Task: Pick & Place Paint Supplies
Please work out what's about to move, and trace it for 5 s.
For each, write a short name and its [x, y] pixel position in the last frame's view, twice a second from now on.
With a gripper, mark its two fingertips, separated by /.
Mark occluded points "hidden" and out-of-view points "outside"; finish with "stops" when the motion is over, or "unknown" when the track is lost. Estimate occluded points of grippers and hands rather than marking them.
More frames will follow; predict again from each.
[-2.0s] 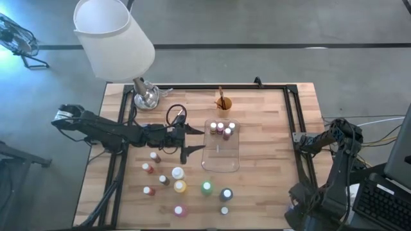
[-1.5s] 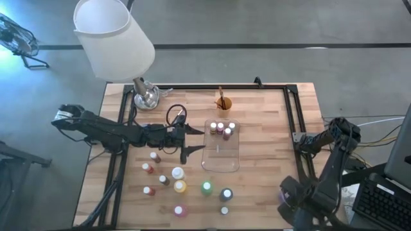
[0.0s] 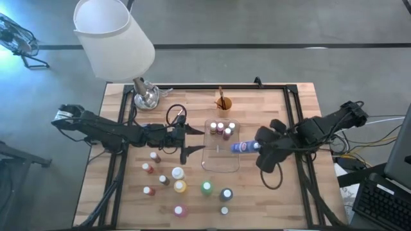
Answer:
large purple paint bottle: [245, 147] hidden hidden hidden hidden [229, 138] stops
robot's left gripper: [204, 133]/[205, 145] [204, 133]/[205, 145] [204, 133]/[205, 145] [204, 133]/[205, 145] [204, 132]/[205, 145] [204, 132]/[205, 145] [204, 132]/[205, 145] [203, 132]/[204, 145] [197, 131]/[198, 144] [179, 130]/[181, 141] [169, 112]/[174, 122]
robot's right gripper: [257, 149]/[259, 144] [248, 149]/[250, 144] [240, 143]/[241, 139] [236, 142]/[237, 138] [236, 140]/[237, 135] [236, 136]/[238, 131] [235, 135]/[238, 128] [249, 136]/[252, 128] [257, 126]/[259, 122] [260, 115]/[261, 113] [268, 110]/[270, 109]

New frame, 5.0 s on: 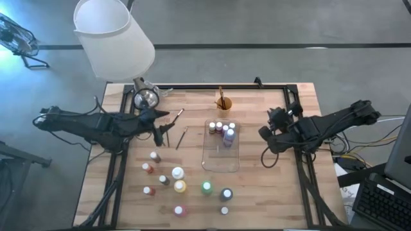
robot's left gripper: [169, 112]/[174, 122] [168, 102]/[174, 109] [176, 95]/[182, 101] [181, 101]/[188, 106] [180, 101]/[187, 104] [178, 103]/[185, 105] [177, 98]/[184, 101] [177, 100]/[182, 103] [181, 102]/[186, 106] [179, 104]/[184, 108] [178, 105]/[183, 109]
robot's right gripper: [268, 110]/[270, 109] [264, 113]/[264, 113] [275, 100]/[275, 100] [288, 87]/[288, 87] [287, 87]/[287, 87] [291, 84]/[292, 84] [284, 89]/[284, 89] [275, 94]/[275, 94] stops

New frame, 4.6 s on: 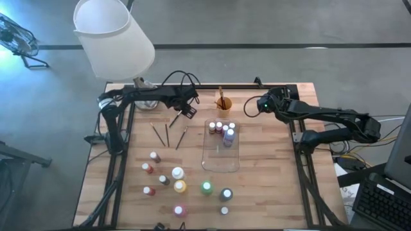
black paintbrush with silver ferrule: [177, 117] [177, 117] [177, 117] [177, 117] [181, 113] [195, 101] [215, 92] [230, 94] [228, 96] [227, 99] [227, 102]
robot's left gripper: [179, 104]/[184, 108] [178, 106]/[183, 109] [179, 106]/[183, 109] [181, 107]/[182, 108] [188, 103]/[188, 103] [204, 90]/[204, 90] [223, 80]/[223, 80] [237, 84]/[237, 84] [228, 86]/[228, 86] [229, 89]/[229, 89] [229, 93]/[229, 93]

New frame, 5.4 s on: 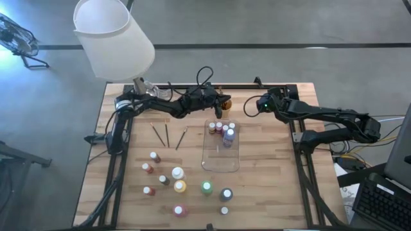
robot's left gripper: [229, 96]/[229, 96] [228, 90]/[230, 94] [214, 86]/[216, 90] [185, 96]/[188, 99] [188, 102]/[191, 105] [186, 114]/[189, 116] [182, 117]/[188, 120] [184, 122]/[190, 125] [184, 124]/[190, 126] [185, 123]/[189, 125] [185, 124]/[187, 124]

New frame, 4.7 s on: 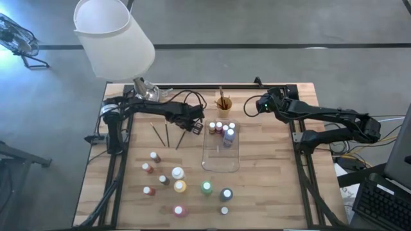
thin dark paintbrush: [182, 138] [182, 136] [182, 133] [185, 128] [199, 109] [214, 93] [226, 94] [228, 98] [227, 101] stops
robot's left gripper: [185, 123]/[188, 125] [185, 124]/[185, 124] [184, 123]/[184, 123] [190, 112]/[190, 112] [203, 94]/[203, 94] [214, 79]/[214, 79] [227, 84]/[227, 84] [229, 88]/[229, 88] [229, 93]/[229, 93] [228, 96]/[228, 97] [228, 94]/[230, 96]

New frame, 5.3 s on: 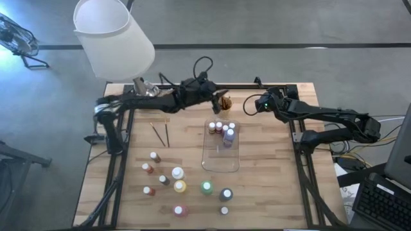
orange-tipped paintbrush: [157, 134] [157, 134] [157, 134] [157, 134] [157, 134] [157, 134] [157, 134] [157, 134] [157, 134] [147, 133] [141, 133]
robot's left gripper: [225, 85]/[227, 89] [195, 78]/[197, 81] [171, 97]/[174, 98] [160, 106]/[163, 107] [160, 111]/[165, 112] [161, 115]/[166, 115] [162, 117]/[167, 118] [162, 116]/[166, 117] [162, 116]/[164, 117] [165, 115]/[165, 115] [184, 106]/[184, 106]

